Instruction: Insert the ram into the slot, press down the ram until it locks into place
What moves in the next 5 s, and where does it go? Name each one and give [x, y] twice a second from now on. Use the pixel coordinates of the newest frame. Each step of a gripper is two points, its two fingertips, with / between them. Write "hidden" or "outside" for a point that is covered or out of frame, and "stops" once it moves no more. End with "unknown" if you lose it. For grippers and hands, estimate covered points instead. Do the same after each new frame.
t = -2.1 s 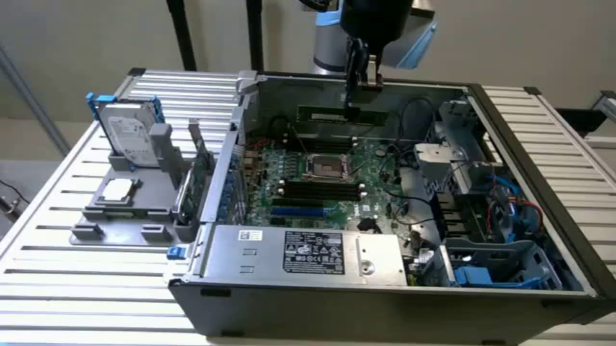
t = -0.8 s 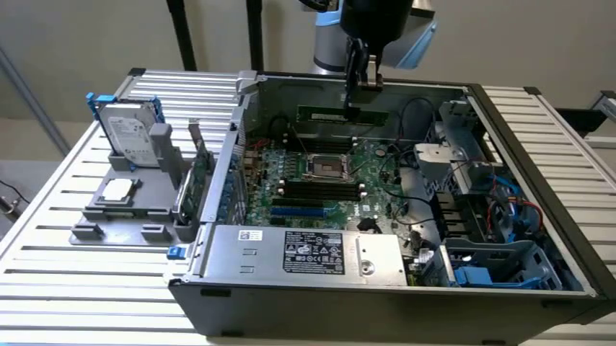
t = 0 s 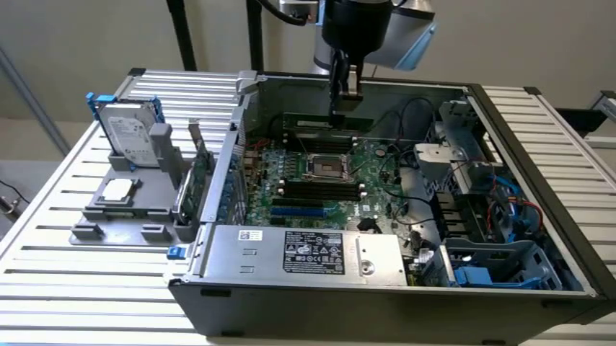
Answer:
green RAM stick: [328, 124] [327, 128] [326, 133] [325, 137] [324, 141] [323, 146] [323, 151] [323, 157] [323, 161] [322, 167] [321, 172]
gripper: [338, 113]/[339, 114] [336, 117]/[336, 118] [335, 122]/[335, 123] [334, 126]/[334, 127] [333, 130]/[333, 132] [332, 135]/[332, 136] [331, 139]/[332, 140] [331, 145]/[331, 146] [330, 150]/[330, 151] [329, 155]/[329, 156] [328, 159]/[329, 160]

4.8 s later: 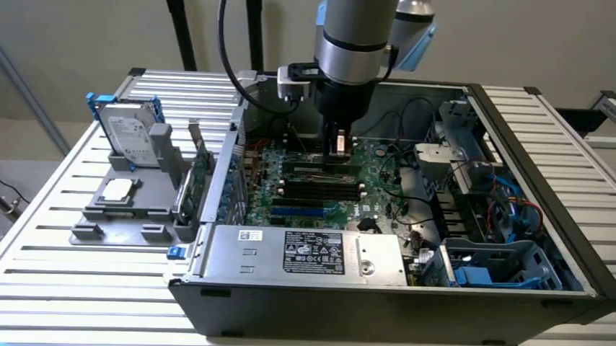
green RAM stick: [321, 170] [321, 174] [321, 178] [322, 181] [322, 184] stops
gripper: [329, 157]/[329, 159] [328, 162]/[328, 163] [328, 165]/[328, 167] [328, 169]/[328, 170] [328, 172]/[329, 173] stops

